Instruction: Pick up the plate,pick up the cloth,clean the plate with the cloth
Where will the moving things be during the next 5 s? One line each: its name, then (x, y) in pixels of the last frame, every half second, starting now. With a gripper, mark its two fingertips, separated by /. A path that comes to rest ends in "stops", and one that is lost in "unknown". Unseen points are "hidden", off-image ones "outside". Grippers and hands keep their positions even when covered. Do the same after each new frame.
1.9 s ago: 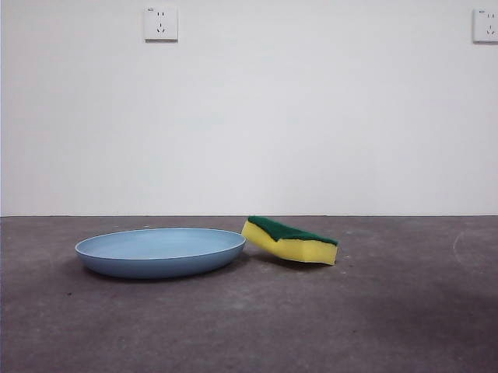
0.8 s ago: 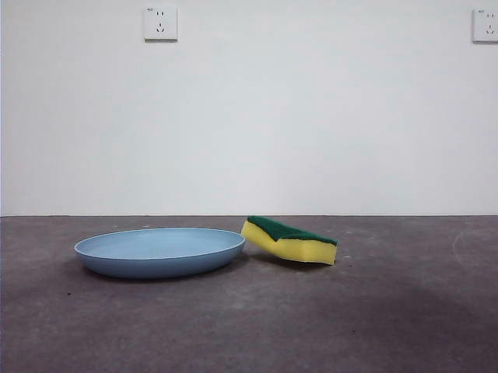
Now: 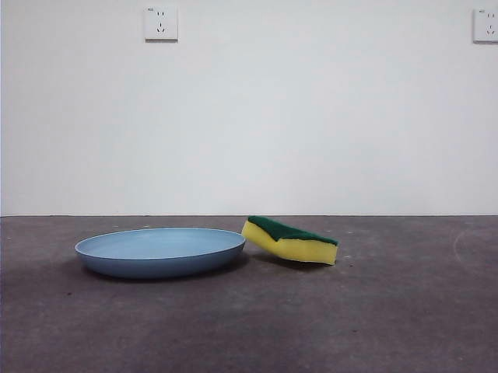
blue plate: (160, 252) (160, 252) (160, 252) (160, 252) (160, 252) (160, 252) (163, 246) (142, 176) (107, 96) (84, 68) (82, 69)
yellow and green sponge: (289, 242) (289, 242) (289, 242) (289, 242) (289, 242) (289, 242) (289, 242) (285, 249) stops
left gripper: outside outside outside (45, 175)/(85, 160) (71, 231)/(110, 222) (79, 254)/(114, 250) (93, 237)/(106, 237) (77, 151)/(85, 152) (36, 70)/(44, 70) (2, 40)/(8, 38) (0, 41)/(7, 40)
right gripper: outside (453, 39)/(482, 63) (442, 30)/(490, 71) (436, 24)/(496, 75) (436, 24)/(496, 75) (436, 24)/(496, 75) (419, 17)/(475, 68) (355, 54)/(399, 89) (294, 130)/(332, 143) (267, 235)/(292, 227) (281, 257)/(296, 246)

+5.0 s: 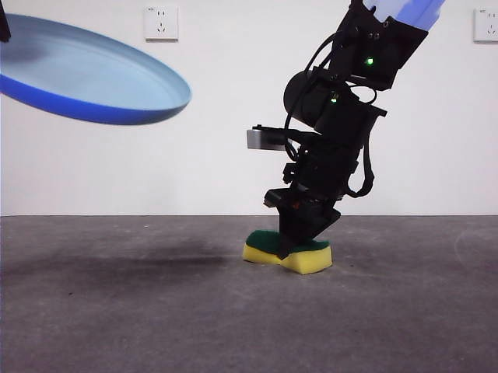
blue plate: (82, 69) (131, 164) (202, 150) (237, 139) (254, 127) (253, 131) (237, 132) (199, 212) (175, 248) (170, 252) (170, 252)
yellow and green sponge: (287, 252) (275, 89) (221, 128) (271, 136) (226, 103) (326, 149) (271, 91) (312, 27) (336, 2) (329, 58) (317, 228)
left gripper: (0, 41)/(7, 40) (62, 134)/(71, 136) (128, 122)/(137, 121) (157, 118)/(166, 117) (170, 111)/(179, 110) (174, 106)/(183, 105) (157, 117)/(165, 118) (130, 193)/(138, 194) (105, 223)/(124, 225) (62, 182)/(113, 181) (0, 25)/(48, 11)
right gripper: (282, 257)/(296, 247) (270, 89)/(287, 82) (212, 131)/(230, 121) (262, 142)/(276, 133) (217, 108)/(232, 99) (316, 158)/(330, 146) (265, 97)/(277, 87) (302, 32)/(317, 22) (323, 8)/(339, 0) (319, 62)/(334, 53) (312, 229)/(327, 223)

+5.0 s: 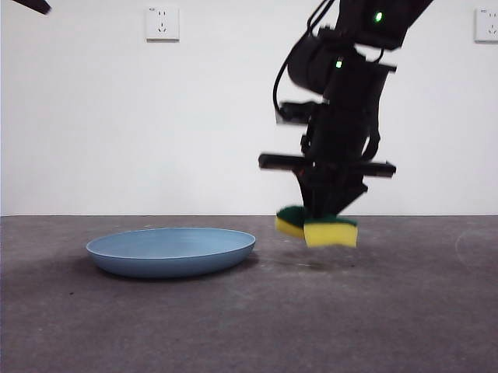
yellow and green sponge: (317, 227) (328, 249) stops
left gripper: (0, 25)/(49, 11) (0, 31)/(36, 16) (0, 26)/(33, 11) outside (26, 37)/(32, 33) (25, 65)/(30, 60) (18, 49)/(24, 44) (0, 20)/(2, 16) outside outside outside
right gripper: (313, 228)/(325, 222) (296, 241)/(359, 236) (317, 155)/(359, 159) outside (426, 32)/(431, 37) (437, 58)/(442, 64) stops

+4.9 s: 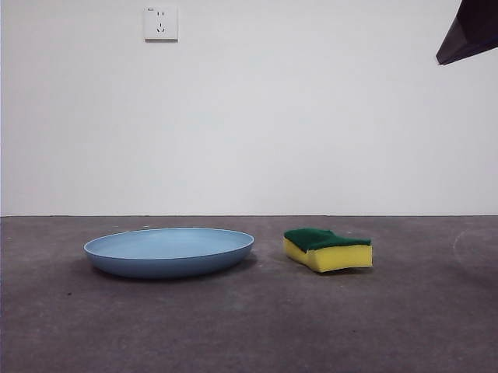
right gripper: (437, 58)/(442, 64) (437, 58)/(442, 64) (461, 35)/(465, 42) outside outside outside outside outside outside outside outside

